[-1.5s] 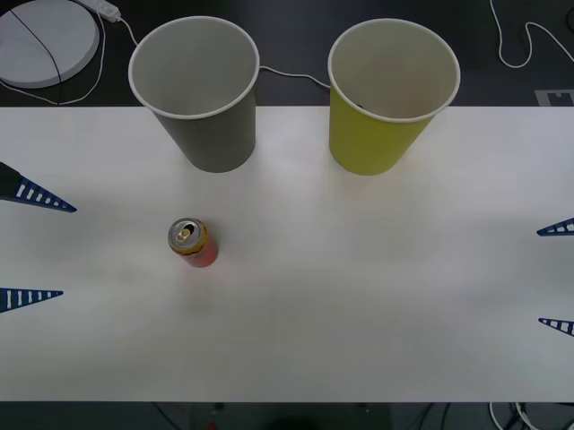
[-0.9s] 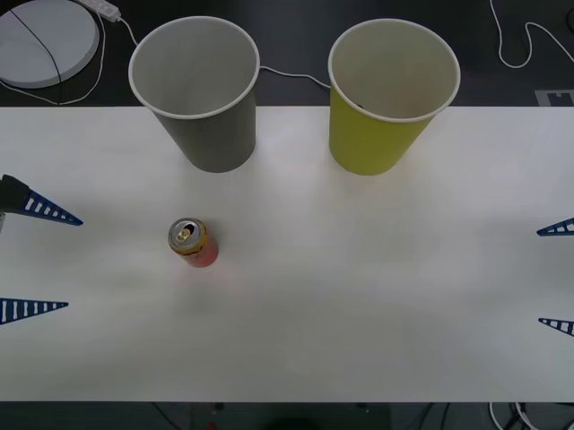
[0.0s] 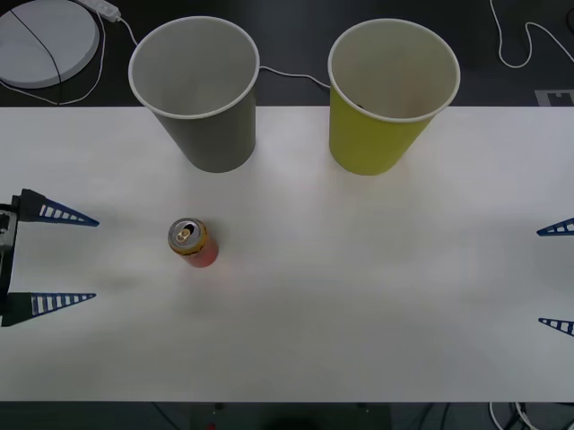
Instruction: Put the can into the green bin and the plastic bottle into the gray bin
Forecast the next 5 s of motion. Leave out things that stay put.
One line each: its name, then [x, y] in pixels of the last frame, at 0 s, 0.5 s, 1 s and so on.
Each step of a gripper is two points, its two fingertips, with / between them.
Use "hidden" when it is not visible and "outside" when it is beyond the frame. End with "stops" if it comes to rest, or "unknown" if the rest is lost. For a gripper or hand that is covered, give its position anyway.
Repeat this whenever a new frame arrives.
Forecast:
red and gold Coca-Cola can: [193, 243] [193, 243] [193, 243] [193, 243] [193, 243] [193, 243] [193, 243] [188, 238] [181, 231] [174, 224] [148, 211]
robot's left gripper: [92, 295]/[97, 228] [117, 294]/[112, 232] [140, 293]/[128, 235] [167, 284]/[148, 232] [194, 279]/[172, 230] [214, 267]/[191, 221] [228, 262]/[204, 217] [221, 248]/[211, 229] [218, 242]/[212, 231] [198, 228]/[193, 217] [172, 215]/[167, 203]

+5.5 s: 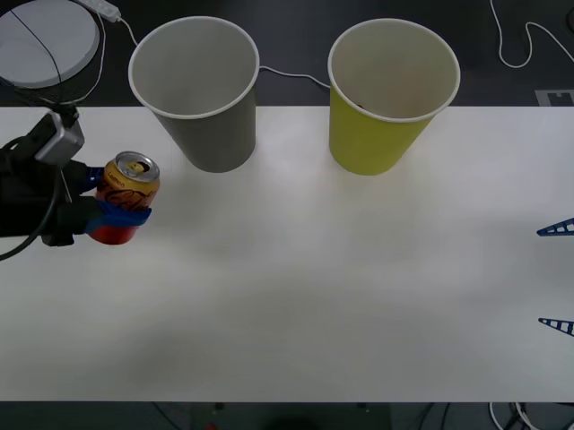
red and gold Coca-Cola can: [125, 198] [111, 153] [183, 105] [261, 57] [348, 20] [412, 4] [438, 2] [431, 26] [407, 95] [388, 103] [387, 107]
robot's left gripper: [150, 205]/[145, 192] [140, 167]/[133, 152] [196, 114]/[190, 99] [282, 69]/[274, 54] [366, 32]/[356, 18] [435, 5]/outside [460, 7]/outside [453, 15]/[441, 3] [468, 29]/outside [449, 19]/outside [312, 9]/outside

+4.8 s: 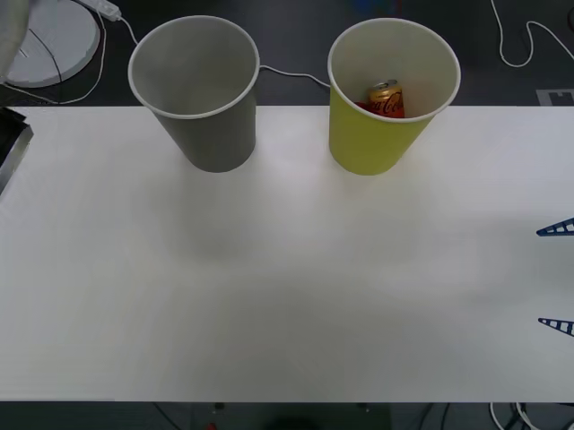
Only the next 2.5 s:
robot's left gripper: [370, 6]/outside [240, 12]/outside [149, 89]/[136, 30] [98, 176]/[101, 102] [71, 248]/[81, 169] [65, 281]/[76, 203]

